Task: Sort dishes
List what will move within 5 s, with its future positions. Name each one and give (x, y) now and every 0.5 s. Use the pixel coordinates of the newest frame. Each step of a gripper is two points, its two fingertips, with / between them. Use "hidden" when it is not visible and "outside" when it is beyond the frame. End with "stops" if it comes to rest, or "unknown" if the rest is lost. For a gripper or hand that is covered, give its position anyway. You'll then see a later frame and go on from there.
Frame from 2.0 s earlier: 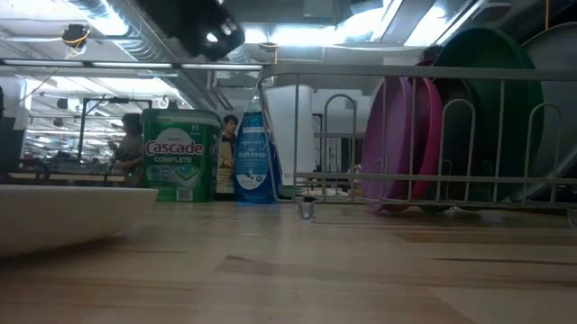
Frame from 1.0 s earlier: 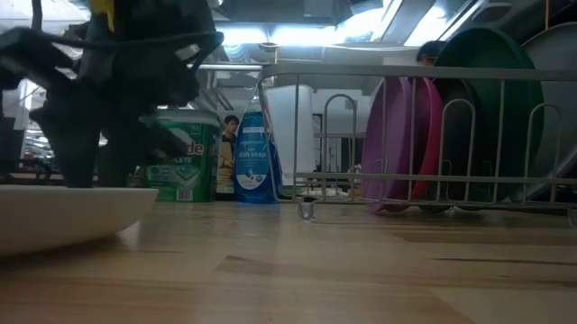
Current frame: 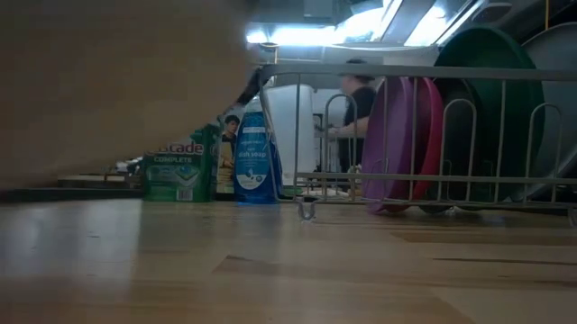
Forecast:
white plate: (95, 72) (203, 14) (265, 4) (305, 0) (352, 0) (371, 20) (361, 53) (358, 87) (367, 116) (362, 131) (364, 135)
green plate: (485, 118) (485, 118) (485, 118) (485, 118) (485, 118) (476, 121) (460, 127) (447, 131) stops
robot's left gripper: (204, 123)/(203, 123) (307, 33)/(306, 33) outside outside outside outside (352, 18)/(352, 18) (349, 39)/(349, 39) (360, 71)/(360, 71) (360, 73)/(360, 73) (358, 86)/(358, 86)

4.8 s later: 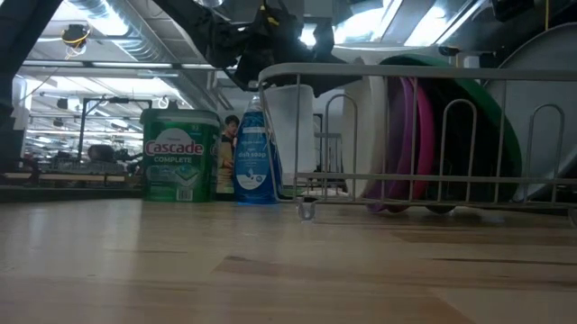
white plate: (365, 131) (362, 141) (365, 141) stops
robot's left gripper: (361, 73)/(361, 73) (358, 88)/(358, 89) (365, 87)/(359, 96) (371, 78)/(366, 85) (366, 75)/(362, 81) (358, 58)/(355, 63) (362, 36)/(359, 41) (371, 33)/(368, 38) (378, 20)/(376, 24) (377, 23)/(375, 27) (375, 30)/(373, 36)

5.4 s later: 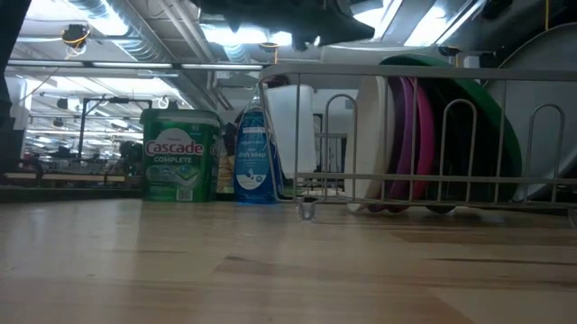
green plate: (447, 131) (447, 131) (447, 131) (452, 129) (460, 125) (471, 120) (477, 118) (482, 118) stops
robot's left gripper: (373, 34)/(372, 36) (358, 37)/(358, 37) (367, 65)/(367, 65) (373, 80)/(373, 80) (394, 66)/(394, 66) (432, 55)/(432, 54) (444, 51)/(444, 51) (435, 63)/(435, 63) (374, 33)/(374, 33) (314, 32)/(314, 32) (242, 34)/(242, 34)

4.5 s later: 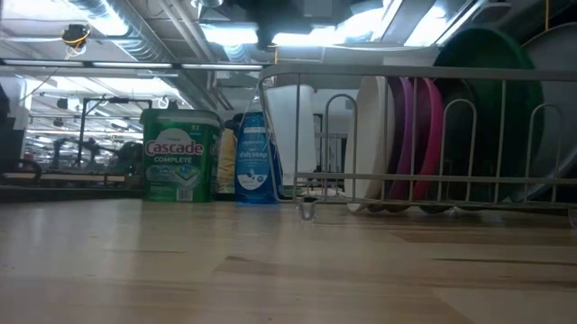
robot's left gripper: (314, 32)/(314, 32) (242, 34)/(242, 34) (207, 45)/(207, 45) (203, 39)/(203, 39) (196, 38)/(196, 38) (184, 33)/(184, 33) (156, 34)/(156, 33) (159, 54)/(159, 53) (161, 77)/(161, 77) (161, 86)/(161, 86) (161, 86)/(161, 86)

